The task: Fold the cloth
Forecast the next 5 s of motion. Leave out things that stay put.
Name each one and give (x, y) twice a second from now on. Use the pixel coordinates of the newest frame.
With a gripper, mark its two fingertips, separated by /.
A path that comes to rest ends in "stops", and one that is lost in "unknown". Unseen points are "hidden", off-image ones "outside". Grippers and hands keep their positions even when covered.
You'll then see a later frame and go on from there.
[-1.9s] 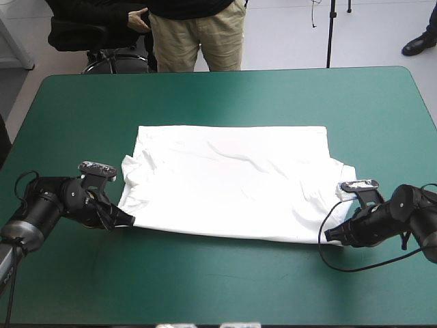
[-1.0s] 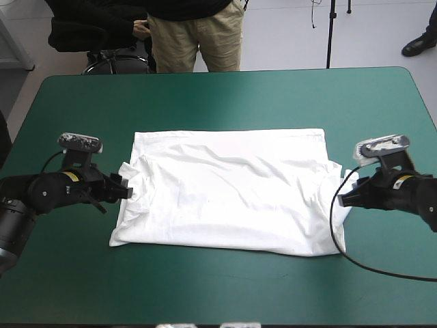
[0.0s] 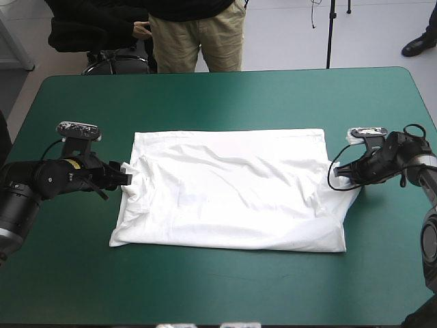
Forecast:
left gripper: (131, 180)/(126, 171) (130, 182)/(125, 173) (129, 191)/(122, 180) (130, 206)/(120, 195) (134, 224)/(124, 215) (137, 229)/(125, 221) (139, 233)/(126, 228) (141, 237)/(128, 233) (140, 239)/(133, 239) (138, 238)/(134, 241) (136, 210)/(134, 212)
right gripper: (335, 173)/(350, 178) (326, 174)/(329, 176) (277, 195)/(283, 194) (284, 198)/(297, 189) (304, 211)/(314, 193) (308, 223)/(319, 206) (312, 234)/(324, 219) (313, 244)/(325, 232) (311, 252)/(318, 247) (313, 259)/(317, 258) (323, 231)/(326, 231)

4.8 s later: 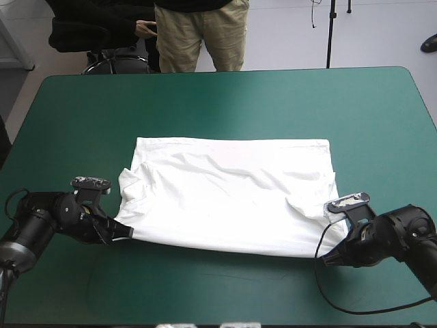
white cloth: (231, 196) (233, 169) (233, 164) (233, 162) (233, 162) (233, 162) (233, 162) (233, 162) (232, 161) (211, 160) (188, 159)
left gripper: (132, 234)/(130, 236) (144, 158)/(142, 159) (151, 141)/(149, 142) (171, 130)/(164, 126) (209, 144)/(199, 135) (233, 161)/(228, 163) (233, 161)/(229, 164) (233, 161)/(229, 164) (233, 161)/(230, 163) (184, 146)/(175, 132) (130, 131)/(116, 97)
right gripper: (324, 261)/(327, 260) (322, 167)/(324, 168) (318, 144)/(321, 146) (328, 130)/(336, 127) (337, 133)/(348, 125) (329, 142)/(340, 134) (318, 160)/(323, 150) (312, 163)/(315, 152) (315, 157)/(314, 150) (247, 154)/(248, 151) (174, 151)/(177, 152)

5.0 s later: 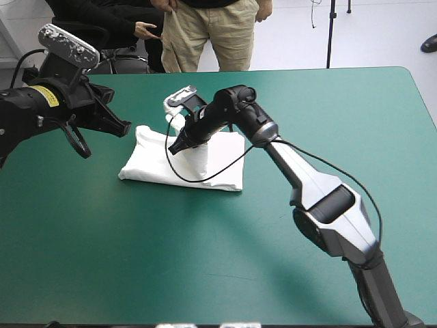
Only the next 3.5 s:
white cloth: (186, 159) (178, 163) (174, 165) (174, 165) (177, 165) (196, 165) (287, 154) (357, 164)
left gripper: (128, 130)/(113, 96) (134, 133)/(119, 104) (131, 134)/(114, 105) (129, 133)/(110, 104) (131, 132)/(112, 104) (132, 132)/(114, 104) stops
right gripper: (171, 151)/(173, 152) (139, 165)/(145, 167) (155, 167)/(165, 165) (200, 164)/(211, 159) (215, 167)/(222, 157) (230, 164)/(233, 161) (311, 147)/(314, 146) (380, 158)/(383, 158)

